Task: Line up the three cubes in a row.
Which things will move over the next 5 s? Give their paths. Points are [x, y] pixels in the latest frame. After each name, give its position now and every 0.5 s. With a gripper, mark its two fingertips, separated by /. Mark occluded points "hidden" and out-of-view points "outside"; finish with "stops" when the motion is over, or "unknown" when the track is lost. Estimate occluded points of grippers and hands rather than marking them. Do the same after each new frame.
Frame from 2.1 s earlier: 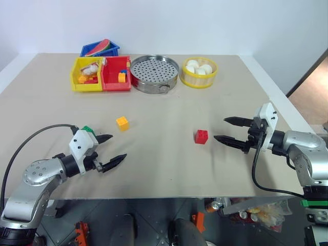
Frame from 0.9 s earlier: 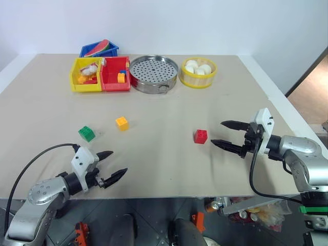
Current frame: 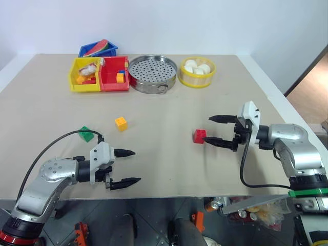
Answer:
red cube: [200, 136] [200, 136] [199, 136] [192, 136] [168, 141] [170, 143] stops
green cube: [86, 134] [86, 134] [85, 134] [84, 135] [84, 135] [84, 135] [83, 135] [82, 135] [81, 136] [83, 138] [105, 145]
left gripper: [136, 153]/[141, 178] [139, 153]/[144, 178] [139, 154]/[145, 179] [133, 151]/[142, 174] [125, 147]/[137, 166] [125, 146]/[137, 166] [115, 141]/[130, 158] [73, 124]/[95, 136] [66, 124]/[84, 135] [79, 131]/[96, 141] [102, 140]/[116, 149]
right gripper: [208, 118]/[202, 138] [199, 121]/[196, 141] [196, 126]/[192, 142] [189, 130]/[186, 142] [164, 134]/[163, 148] [166, 135]/[165, 150] [163, 128]/[163, 149] [162, 123]/[161, 146] [166, 121]/[162, 145] [170, 122]/[167, 145] [170, 123]/[168, 146]

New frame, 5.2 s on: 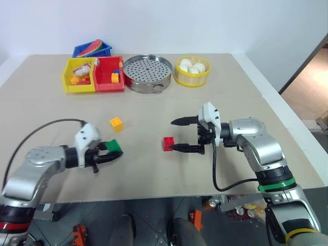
green cube: [114, 148] [132, 147] [139, 146] [146, 146] stops
yellow cube: [117, 124] [116, 124] [116, 124] [115, 124] [115, 124] [115, 124] [115, 124] [115, 124] [117, 140] [121, 150] [121, 150]
left gripper: [112, 144]/[124, 153] [131, 142]/[140, 153] [139, 142]/[146, 152] [147, 142]/[152, 152] [140, 126]/[144, 147] [130, 122]/[138, 140] [121, 120]/[133, 134] [115, 120]/[126, 128] [117, 136]/[125, 144] [121, 146]/[128, 157] [124, 143]/[128, 157]
right gripper: [170, 123]/[169, 147] [172, 125]/[170, 148] [173, 126]/[172, 150] [175, 127]/[174, 152] [174, 119]/[171, 141] [176, 114]/[171, 136] [178, 111]/[172, 132] [180, 110]/[173, 130] [181, 111]/[175, 132] [181, 113]/[176, 133] [183, 114]/[177, 135]

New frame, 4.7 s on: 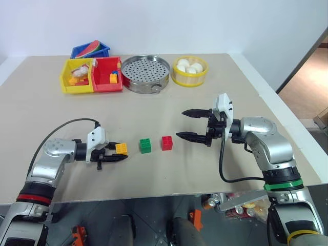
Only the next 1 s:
left gripper: [122, 145]/[128, 156] [125, 141]/[128, 157] [119, 128]/[122, 151]

